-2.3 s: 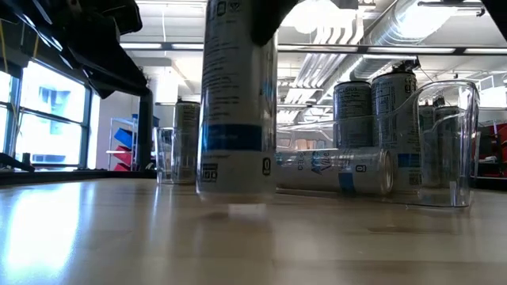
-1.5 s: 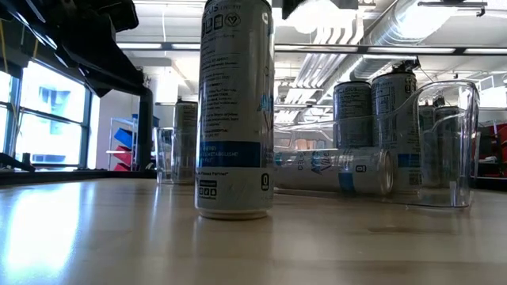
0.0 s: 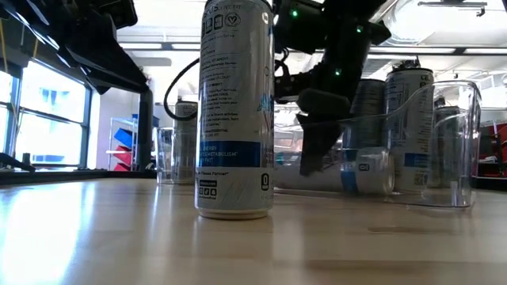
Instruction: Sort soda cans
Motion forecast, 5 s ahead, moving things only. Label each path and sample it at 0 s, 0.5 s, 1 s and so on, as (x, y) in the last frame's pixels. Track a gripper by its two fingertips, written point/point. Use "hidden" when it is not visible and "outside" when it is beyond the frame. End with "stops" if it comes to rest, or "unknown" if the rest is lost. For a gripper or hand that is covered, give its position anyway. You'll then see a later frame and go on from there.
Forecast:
white and blue Celsius can: (328, 170) (325, 166) (318, 125) (312, 69) (299, 25) (291, 13) (291, 11) (293, 15) (292, 21) (276, 22) (196, 59)
robot's left gripper: (149, 90)/(147, 83) (149, 90)/(147, 83) (149, 90)/(147, 83) (156, 82)/(155, 76) outside outside outside outside outside outside (217, 17)/(220, 1)
robot's right gripper: (304, 176)/(310, 172) (303, 175)/(309, 174) (294, 133)/(304, 134) (294, 65)/(304, 67) outside/(277, 4) outside outside outside outside/(278, 8) (268, 4)/(283, 24) (284, 10)/(296, 30)

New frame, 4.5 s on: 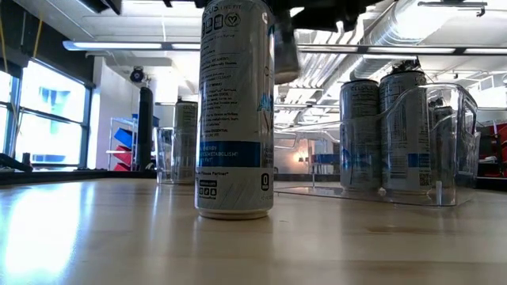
white and blue Celsius can: (235, 105) (235, 105) (235, 105) (235, 105) (235, 105) (235, 106) (261, 87) (369, 25) (408, 101) (417, 118) (423, 117)
white and blue Celsius can: (276, 22) (196, 59) (148, 97) (135, 120) (135, 125) stops
robot's left gripper: outside (217, 17)/(220, 1) (167, 67)/(161, 50) (167, 90)/(160, 74) (172, 73)/(164, 48) (183, 16)/outside (176, 26)/outside (175, 30)/(165, 0) stops
robot's right gripper: (268, 4)/(283, 24) (284, 10)/(296, 30) outside/(288, 29) outside/(274, 25) outside/(256, 1) (220, 11)/(220, 51) (231, 34)/(233, 59) outside (385, 44)/(385, 63) (393, 64)/(390, 86) (396, 15)/(389, 54)

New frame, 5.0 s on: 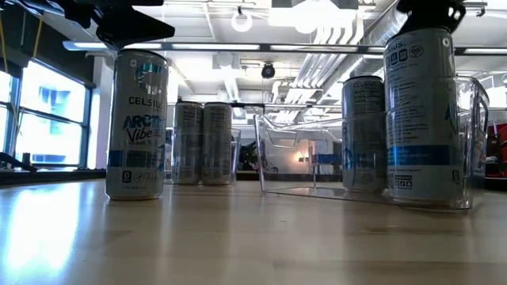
white and blue Celsius can: hidden hidden (402, 133) hidden hidden hidden hidden (453, 112) hidden hidden hidden
robot's right gripper: (396, 15)/(389, 54) (403, 29)/(410, 42) (383, 79)/(394, 88) (383, 70)/(393, 82) (395, 86)/(406, 97) (414, 83)/(418, 92) (436, 65)/(433, 81) (436, 60)/(436, 80) (450, 40)/(449, 63) (349, 14)/(352, 36) (329, 71)/(339, 83)

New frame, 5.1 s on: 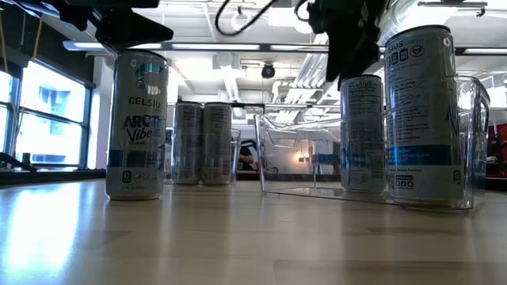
white and blue Celsius can: (137, 124) (137, 124) (137, 124) (137, 124) (137, 124) (137, 124) (137, 124) (143, 124) (151, 125) (201, 85) (301, 35)
white and blue Celsius can: (363, 134) (375, 131) stops
robot's left gripper: (174, 34)/(161, 2) (173, 35)/(160, 4) (173, 36)/(161, 4) outside outside (103, 80)/(98, 70) (133, 103)/(123, 90) (155, 108)/(142, 98) (164, 112)/(153, 104) (158, 121)/(139, 115) (152, 118)/(137, 110)
robot's right gripper: (328, 81)/(339, 91) (351, 99)/(360, 105) (360, 93)/(364, 104) (345, 78)/(349, 87) (324, 54)/(330, 63) outside outside (149, 38)/(172, 63) (131, 64)/(154, 83) (156, 50)/(175, 68) outside/(297, 9)

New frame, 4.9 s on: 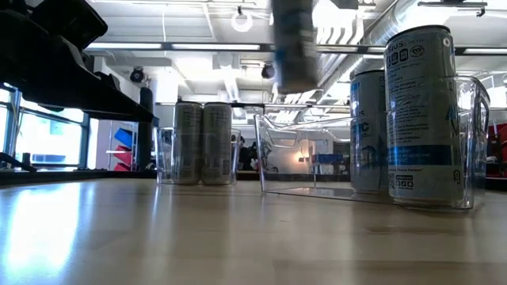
white and blue Celsius can: (424, 116) (424, 116) (424, 116) (424, 116) (424, 116) (424, 116) (394, 119) (359, 123) (348, 124) (345, 125) (337, 128)
white and blue Celsius can: (293, 21) (332, 91) (348, 120) (358, 125) (363, 125) (363, 125) (340, 127) (314, 129) (307, 131) (307, 132) (303, 134)
clear plastic bin: (372, 150) (372, 150) (372, 150) (372, 150) (372, 150) (372, 150) (350, 151) (325, 152) (320, 152) stops
robot's left gripper: (152, 118)/(137, 109) (154, 117)/(139, 108) (154, 115)/(140, 106) (156, 112)/(142, 100) (158, 108)/(147, 94) (164, 107)/(156, 91) (165, 102)/(155, 83) (160, 108)/(145, 87) (224, 134)/(223, 130) (249, 160)/(250, 161) (253, 157)/(253, 157)
robot's right gripper: outside (304, 48)/(313, 63) (312, 73)/(319, 88) (308, 33)/(316, 57) outside outside (464, 156)/(463, 156) (391, 156)/(391, 156) (390, 154)/(390, 154) (379, 149)/(379, 149) (347, 151)/(347, 151)

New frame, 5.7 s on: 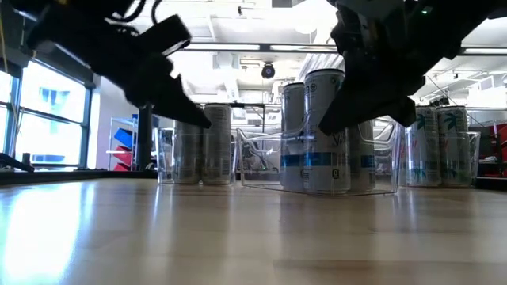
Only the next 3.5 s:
white and blue Celsius can: (326, 131) (326, 131) (329, 132) (324, 133) (301, 136) (291, 139) (288, 140) (273, 141)
white and blue Celsius can: (299, 137) (299, 137) (304, 138) (301, 138) (288, 141) (284, 143) (284, 143) (270, 144)
white and blue Celsius can: (354, 136) (354, 136) (361, 135) (356, 136) (336, 139) (326, 141) (323, 142) (309, 142)
clear plastic bin: (319, 156) (319, 156) (330, 155) (326, 155) (313, 157) (309, 157) (307, 158) (296, 158)
robot's left gripper: (212, 125)/(212, 125) (245, 171)/(245, 171) (263, 179)/(263, 179) (250, 133)/(250, 133) (188, 78)/(188, 78) (111, 125)/(111, 125) (77, 182)/(77, 182) (88, 186)/(88, 186)
robot's right gripper: (319, 131)/(319, 131) (343, 136)/(343, 136) (397, 165)/(397, 165) (351, 157)/(351, 157) (311, 141)/(311, 141) (287, 131)/(287, 131) (400, 153)/(400, 153) (364, 170)/(364, 170)

